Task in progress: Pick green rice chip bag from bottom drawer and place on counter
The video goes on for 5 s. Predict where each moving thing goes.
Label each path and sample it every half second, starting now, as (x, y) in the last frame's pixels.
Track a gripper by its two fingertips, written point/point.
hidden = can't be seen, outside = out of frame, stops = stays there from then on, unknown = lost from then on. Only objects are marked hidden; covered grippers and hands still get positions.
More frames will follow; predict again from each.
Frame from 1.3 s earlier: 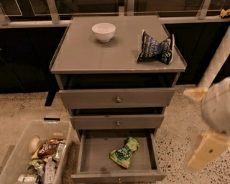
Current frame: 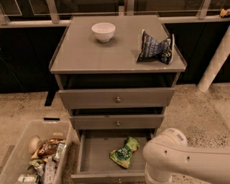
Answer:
robot gripper: outside outside outside (153, 154)/(162, 183) (158, 155)/(166, 183) (154, 146)/(164, 180) (153, 140)/(161, 175) (147, 135)/(154, 169) (144, 125)/(148, 155) (144, 135)/(147, 165) (143, 153)/(145, 176)

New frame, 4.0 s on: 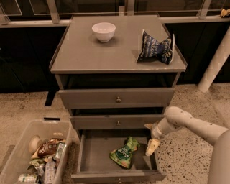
robot gripper: (144, 125)/(148, 155) (144, 135)/(147, 165) (143, 153)/(145, 176) (142, 167)/(144, 183) (142, 167)/(144, 183) (137, 160)/(137, 183) (134, 153)/(134, 178) (135, 147)/(133, 170) (136, 145)/(132, 167) (134, 145)/(129, 168) (134, 146)/(128, 168)

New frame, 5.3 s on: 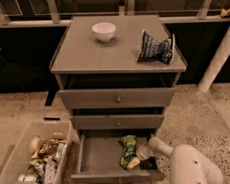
green rice chip bag: (129, 151) (129, 150) (129, 149) (130, 148) (130, 147) (132, 149) (137, 148) (137, 148) (138, 149) (138, 145) (139, 130)
robot gripper: (134, 146)/(128, 168) (133, 148)/(128, 165) (133, 150)/(129, 161) (132, 151)/(129, 159) (133, 151)/(129, 158) (136, 150)/(133, 159) (141, 147)/(137, 157) (141, 148)/(138, 159) (141, 149)/(138, 161) (141, 146)/(139, 159) (142, 131)/(139, 144)

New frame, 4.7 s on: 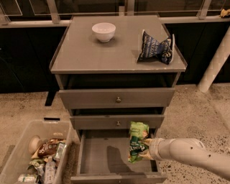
green rice chip bag: (138, 141) (139, 124) (138, 119) (137, 128) (132, 128) (127, 123) (126, 114) (125, 95) (124, 71) (124, 54) (128, 46)
robot gripper: (141, 142)/(139, 155) (142, 125)/(138, 138) (142, 120)/(138, 133) (138, 129)/(137, 145) (134, 131)/(133, 147) (132, 126)/(129, 142) (131, 117)/(129, 133) (131, 98)/(128, 114) (131, 74)/(127, 91) (130, 57)/(128, 75) (134, 47)/(133, 64)

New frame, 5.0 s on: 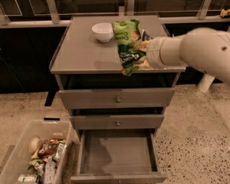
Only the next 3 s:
green rice chip bag: (128, 46) (122, 43) (117, 35) (114, 28) (114, 29) (114, 34) (118, 44)
robot gripper: (134, 47)/(133, 64) (129, 41)/(130, 57) (123, 32)/(126, 47) (120, 25)/(123, 39) (120, 26)/(123, 40) (120, 23)/(124, 44) (120, 12)/(129, 52)

